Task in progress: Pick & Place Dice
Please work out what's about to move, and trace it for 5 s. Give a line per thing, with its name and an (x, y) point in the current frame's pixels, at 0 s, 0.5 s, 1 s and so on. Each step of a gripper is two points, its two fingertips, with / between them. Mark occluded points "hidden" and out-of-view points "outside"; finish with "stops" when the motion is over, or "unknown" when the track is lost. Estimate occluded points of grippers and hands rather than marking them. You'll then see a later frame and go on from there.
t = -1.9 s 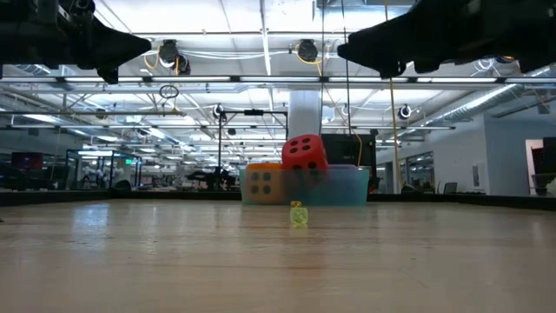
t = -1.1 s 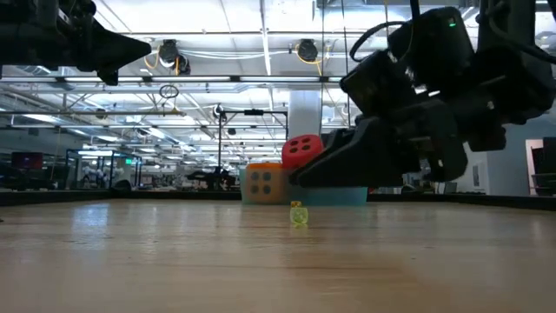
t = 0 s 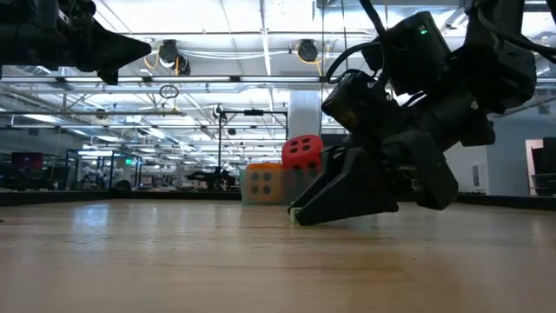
small translucent green die: (299, 216) (286, 160) (279, 127) hidden hidden (415, 28) (384, 67) (353, 129) (346, 152) (342, 166) hidden
robot's right gripper: (303, 221)/(296, 216) (300, 217)/(297, 216) (295, 46)/(293, 49) outside outside/(421, 2) (420, 29)/(417, 33) (373, 54)/(373, 56) (350, 140)/(351, 140) (346, 168)/(350, 167) (342, 167)/(347, 160) (337, 159)/(343, 158)

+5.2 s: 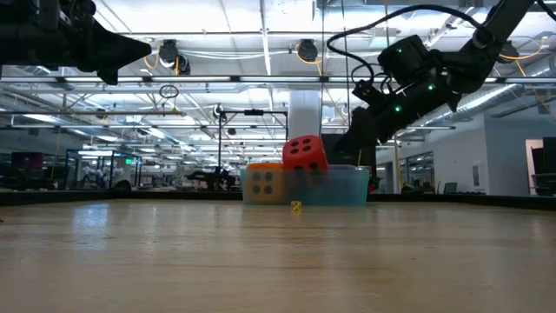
robot's left gripper: (152, 50)/(151, 48) (152, 50)/(151, 48) (162, 63)/(162, 62) (246, 72)/(246, 71) (317, 105)/(317, 105) (325, 99)/(325, 99) (234, 38)/(234, 38) (167, 39)/(167, 38) (162, 47)/(161, 46) stops
robot's right gripper: (335, 149)/(340, 149) (334, 149)/(339, 147) (332, 150)/(335, 149) (329, 144)/(331, 140) (328, 140)/(330, 138) (329, 142)/(333, 142) (326, 121)/(322, 130) (324, 78)/(322, 92) (333, 97)/(328, 106) (312, 156)/(308, 156) (294, 199)/(296, 195)

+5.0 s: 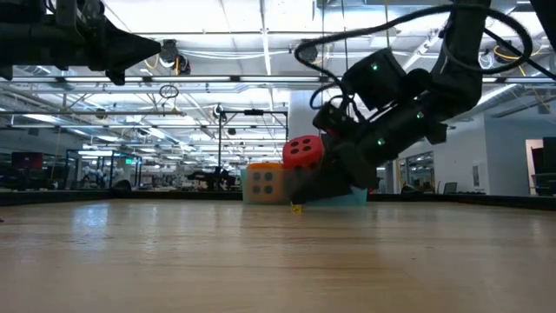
small yellow die: (296, 206) (296, 206) (297, 206) (299, 206) (298, 206) (296, 188) (295, 141) (308, 76) hidden hidden (436, 30)
robot's right gripper: (294, 199)/(296, 195) (298, 209)/(300, 205) (297, 207)/(299, 204) (295, 203)/(296, 200) (297, 206)/(298, 203) (297, 205)/(297, 204) (290, 154)/(291, 154) (334, 31)/(334, 34) outside outside (436, 23)/(435, 25)

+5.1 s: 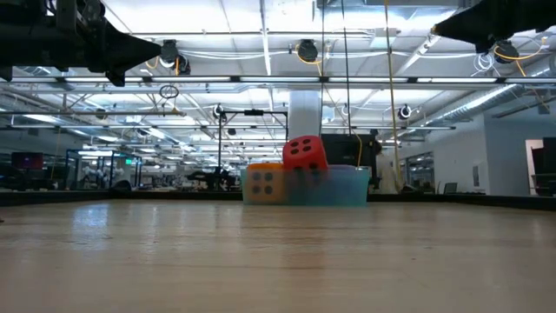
small yellow die: (436, 30) (419, 66) (388, 63) (354, 143) (347, 168) hidden hidden hidden hidden hidden hidden
robot's left gripper: (162, 50)/(161, 48) (162, 50)/(161, 48) (162, 51)/(162, 50) (162, 51)/(162, 50) (162, 51)/(162, 50) (162, 51)/(162, 50) (162, 61)/(161, 60) (146, 48)/(146, 48) (141, 78)/(141, 78) (133, 62)/(133, 62) (121, 60)/(121, 60)
robot's right gripper: (435, 28)/(435, 30) (424, 67)/(423, 69) (388, 63)/(389, 64) (352, 152)/(353, 152) (347, 171)/(349, 169) (342, 146)/(352, 145) (379, 59)/(379, 59) (422, 49)/(422, 49) (422, 88)/(422, 88) (425, 87)/(425, 87) (425, 78)/(425, 78)

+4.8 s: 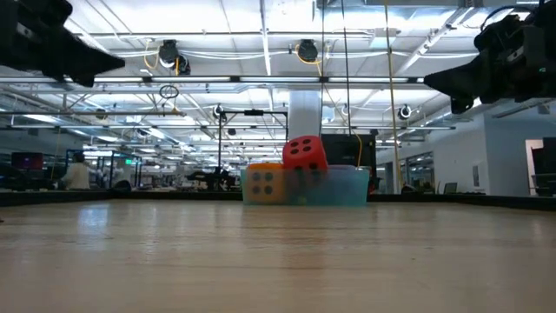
robot's left gripper: (124, 65)/(124, 65) (124, 76)/(124, 76) (131, 85)/(131, 84) stops
robot's right gripper: (426, 78)/(426, 78) (420, 104)/(420, 104) (428, 97)/(428, 97) stops

